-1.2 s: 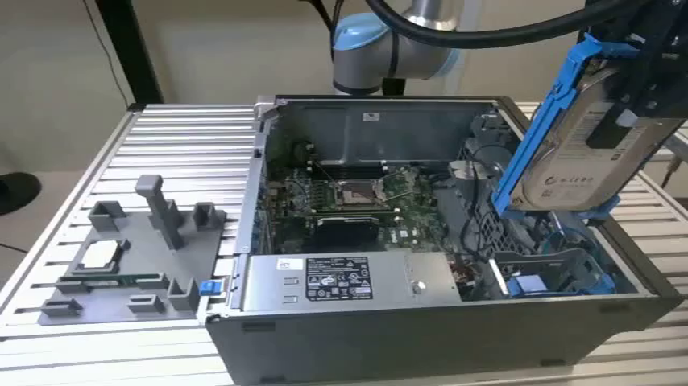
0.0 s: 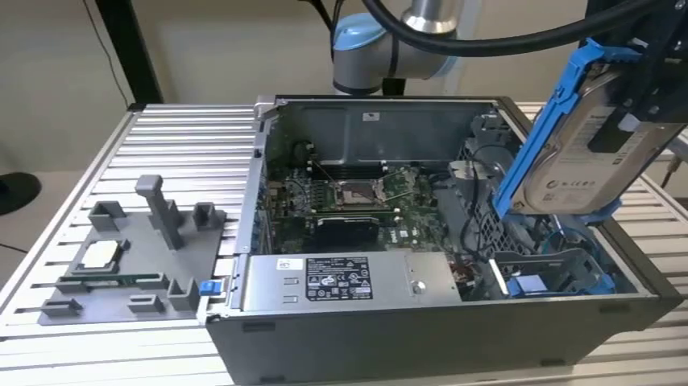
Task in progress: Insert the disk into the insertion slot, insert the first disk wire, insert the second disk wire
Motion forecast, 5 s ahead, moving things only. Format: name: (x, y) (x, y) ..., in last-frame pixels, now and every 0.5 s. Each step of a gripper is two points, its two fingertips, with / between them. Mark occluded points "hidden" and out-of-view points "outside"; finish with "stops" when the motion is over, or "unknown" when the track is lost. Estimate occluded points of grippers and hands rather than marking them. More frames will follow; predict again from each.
hard disk in blue caddy: (596, 135) (596, 138) (596, 140) (596, 143) (596, 146) (594, 148) (593, 150) (591, 152) (590, 155) (588, 157) (585, 160)
gripper: (590, 140)/(590, 140) (591, 143)/(591, 143) (591, 144)/(591, 144) (590, 145)/(590, 145) (588, 148)/(588, 148) (586, 152)/(586, 152) (584, 155)/(584, 155) (582, 158)/(582, 158) stops

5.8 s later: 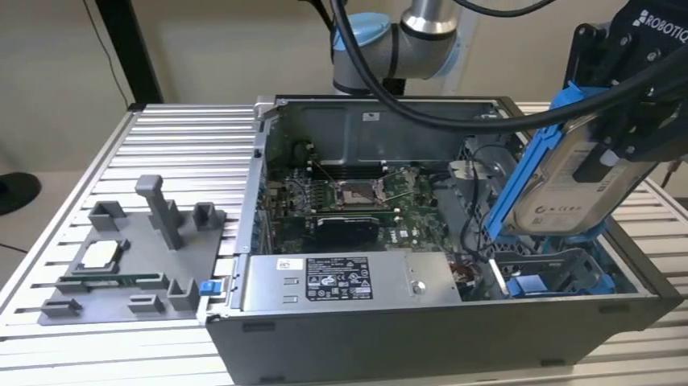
hard disk in blue caddy: (582, 165) (578, 170) (578, 175) (578, 176) (583, 177) (587, 179) (587, 187) (588, 194) (588, 201) stops
gripper: (575, 169)/(575, 169) (572, 176)/(572, 176) (571, 179)/(571, 179) (571, 180)/(571, 180) (571, 180)/(571, 180) (579, 182)/(579, 182) (579, 190)/(579, 190) (581, 199)/(581, 199) (586, 203)/(586, 203) stops

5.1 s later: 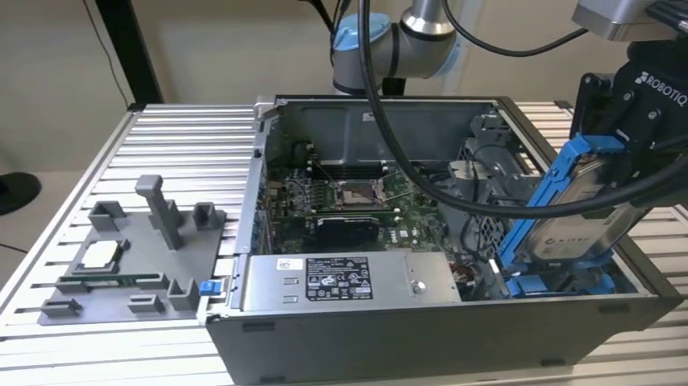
hard disk in blue caddy: (585, 204) (585, 204) (582, 207) (580, 211) (582, 213) (579, 213) (577, 216) (574, 221) (570, 226) (565, 232) (562, 237)
gripper: (583, 205)/(583, 205) (582, 205)/(582, 205) (581, 207)/(581, 207) (577, 213)/(577, 213) (580, 214)/(580, 214) (578, 213)/(578, 213) (576, 215)/(576, 215) (573, 219)/(573, 219) (569, 225)/(569, 225) (564, 231)/(564, 231) (560, 237)/(560, 237)

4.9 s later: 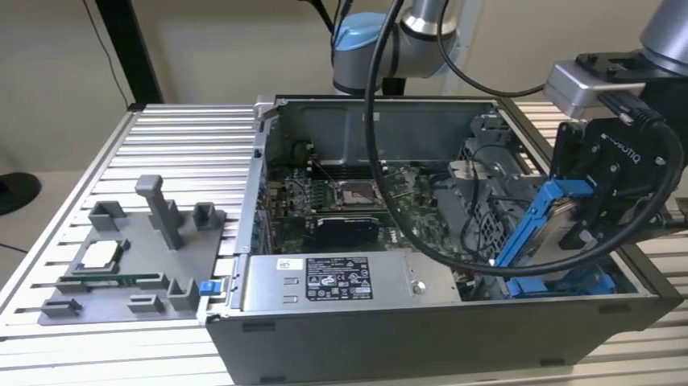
hard disk in blue caddy: (562, 237) (561, 239) (559, 241) (558, 243) (552, 255) (545, 267) (539, 279) (533, 291) stops
gripper: (561, 236)/(561, 236) (558, 239)/(558, 239) (558, 239)/(558, 239) (552, 223)/(571, 251) (543, 201)/(590, 267) (546, 196)/(594, 262) (551, 188)/(601, 254) (547, 183)/(596, 247) (541, 179)/(587, 241) (536, 178)/(580, 239) (533, 175)/(574, 237)

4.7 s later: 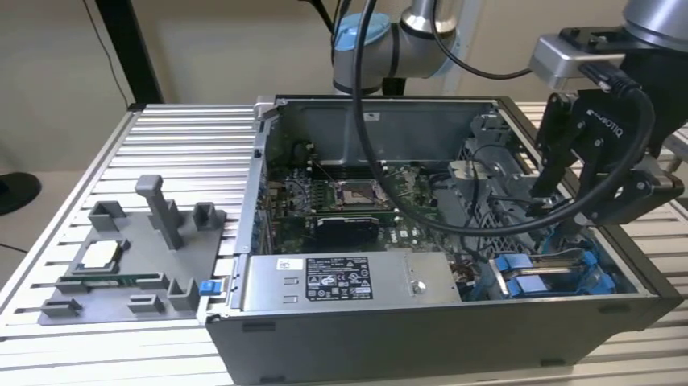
gripper: (535, 177)/(578, 238) (532, 175)/(572, 236) (529, 174)/(568, 236) (526, 169)/(562, 231) (526, 169)/(562, 232) (527, 171)/(564, 234) (526, 171)/(564, 235) (537, 209)/(537, 209) stops

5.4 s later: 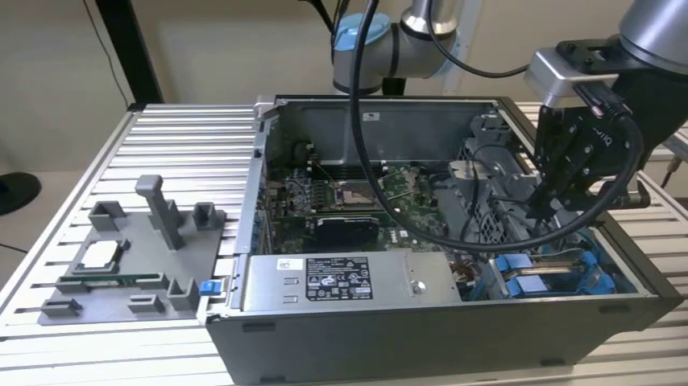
black disk wire with connector: (520, 204) (522, 207) (525, 210) (527, 213) (530, 217) (533, 221) (535, 225) stops
gripper: (537, 209)/(537, 209) (541, 212)/(541, 212) (548, 217)/(548, 217) (555, 224)/(555, 224) (559, 231)/(559, 231) (561, 237)/(561, 237) (563, 242)/(563, 242) (566, 247)/(566, 247) stops

